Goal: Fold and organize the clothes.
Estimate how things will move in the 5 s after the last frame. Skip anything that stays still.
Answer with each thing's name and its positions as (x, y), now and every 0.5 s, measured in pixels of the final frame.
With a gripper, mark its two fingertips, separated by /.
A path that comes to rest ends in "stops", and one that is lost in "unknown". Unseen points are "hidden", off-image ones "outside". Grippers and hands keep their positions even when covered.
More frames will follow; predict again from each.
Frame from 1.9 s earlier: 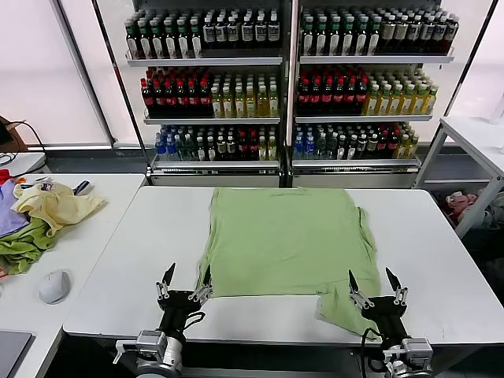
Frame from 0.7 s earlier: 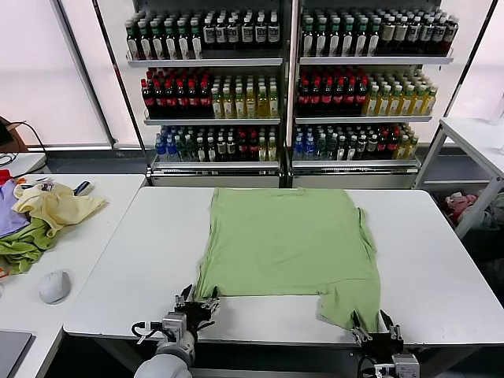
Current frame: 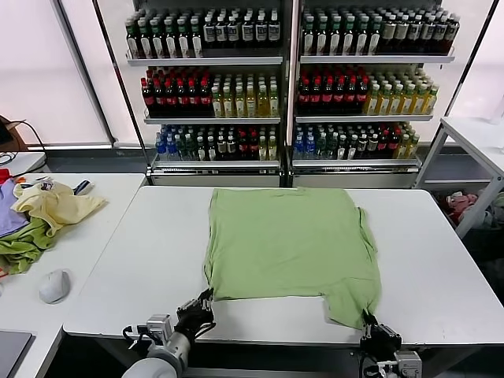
light green shirt: (291, 248) (291, 243) (290, 236) (288, 229) (288, 227) (288, 227) (288, 227) (288, 232) (288, 242) (288, 256) (287, 271)
robot's left gripper: (210, 289)/(212, 289) (208, 266)/(210, 266) (210, 250)/(212, 250) (212, 239)/(214, 239) (208, 242)/(221, 241) (196, 251)/(223, 249) (204, 254)/(219, 253) (209, 260)/(211, 260) (201, 278)/(203, 278) (186, 299)/(195, 300) (174, 285)/(203, 286)
robot's right gripper: (367, 309)/(365, 309) (373, 276)/(370, 276) (367, 247)/(364, 248) (358, 235)/(356, 235) (362, 233)/(348, 235) (387, 242)/(357, 244) (373, 259)/(354, 259) (365, 268)/(362, 268) (374, 289)/(371, 290) (392, 296)/(378, 296) (389, 257)/(357, 258)

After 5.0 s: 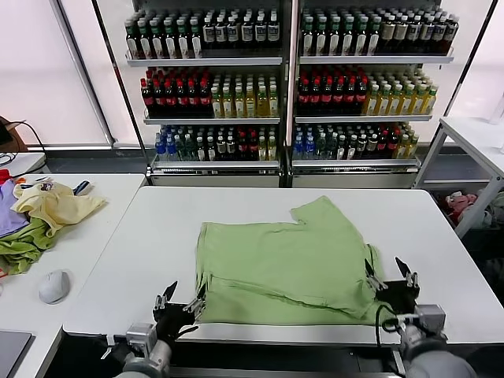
light green shirt: (287, 271) (287, 271) (287, 271) (287, 271) (287, 270) (289, 270) (291, 272) (293, 274) (293, 280) (293, 287) (293, 287)
robot's left gripper: (174, 285)/(203, 286) (180, 250)/(209, 253) (187, 227)/(213, 231) (191, 224)/(216, 226) (203, 228)/(215, 228) (211, 230)/(213, 230) (215, 224)/(216, 224) (210, 231)/(212, 231) (206, 255)/(208, 255) (199, 265)/(207, 266) (188, 270)/(215, 271)
robot's right gripper: (389, 257)/(357, 258) (356, 220)/(328, 221) (346, 201)/(321, 202) (341, 208)/(317, 208) (332, 214)/(318, 214) (326, 214)/(325, 214) (329, 203)/(327, 203) (351, 215)/(349, 215) (365, 249)/(363, 249) (370, 269)/(359, 268) (379, 276)/(350, 275)

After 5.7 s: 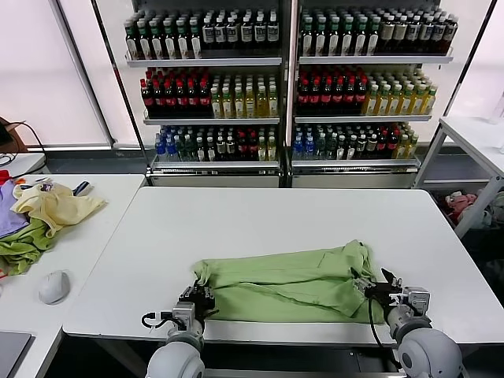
light green shirt: (293, 287) (245, 284) (209, 281) (225, 279) (236, 279) (241, 281) (242, 281) (242, 281) (241, 281) (228, 279) (169, 270)
robot's left gripper: (200, 284)/(207, 284) (178, 281)/(180, 281) (118, 255)/(121, 254) (174, 240)/(176, 239) (235, 245)/(237, 244) (262, 244)/(277, 241) (207, 253)/(235, 249) (181, 272)/(210, 271) (193, 274)/(206, 274) (193, 272)/(195, 271) (127, 247)/(129, 247)
robot's right gripper: (380, 275)/(350, 274) (380, 271)/(349, 269) (376, 266)/(345, 265) (371, 263)/(341, 263) (371, 261)/(341, 261) (370, 260)/(340, 260) (369, 258)/(339, 258) stops

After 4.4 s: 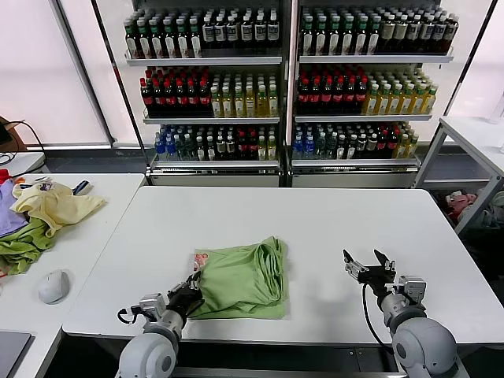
light green shirt: (239, 280) (183, 274) (136, 257) (178, 258) (219, 258) (232, 260) (232, 260) (244, 256) (259, 250) (278, 245) (300, 240)
robot's left gripper: (197, 274)/(199, 274) (145, 255)/(147, 254) (122, 224)/(124, 223) (205, 232)/(207, 232) (261, 233)/(266, 232) (254, 230)/(277, 231) (194, 236)/(225, 235) (172, 248)/(204, 245) (170, 251)/(202, 249) (175, 253)/(207, 251) (178, 255)/(210, 254)
robot's right gripper: (372, 257)/(342, 257) (371, 257)/(341, 257) (366, 254)/(336, 254) (365, 251)/(335, 250) (368, 245)/(338, 245) (351, 243)/(321, 243) (303, 244)/(276, 246) (279, 254)/(259, 257) (280, 249)/(276, 250) (326, 224)/(321, 225) (368, 218)/(345, 221)

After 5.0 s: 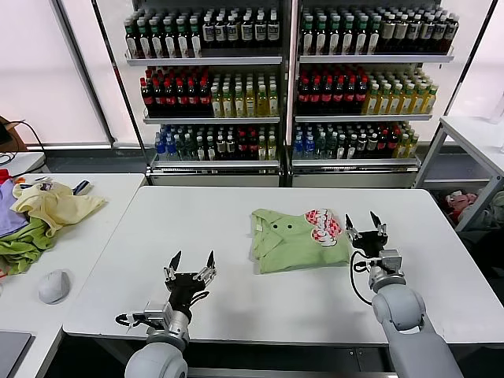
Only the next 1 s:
robot's right gripper: (368, 218)/(345, 221) (377, 231)/(346, 233) (378, 235)/(345, 238)

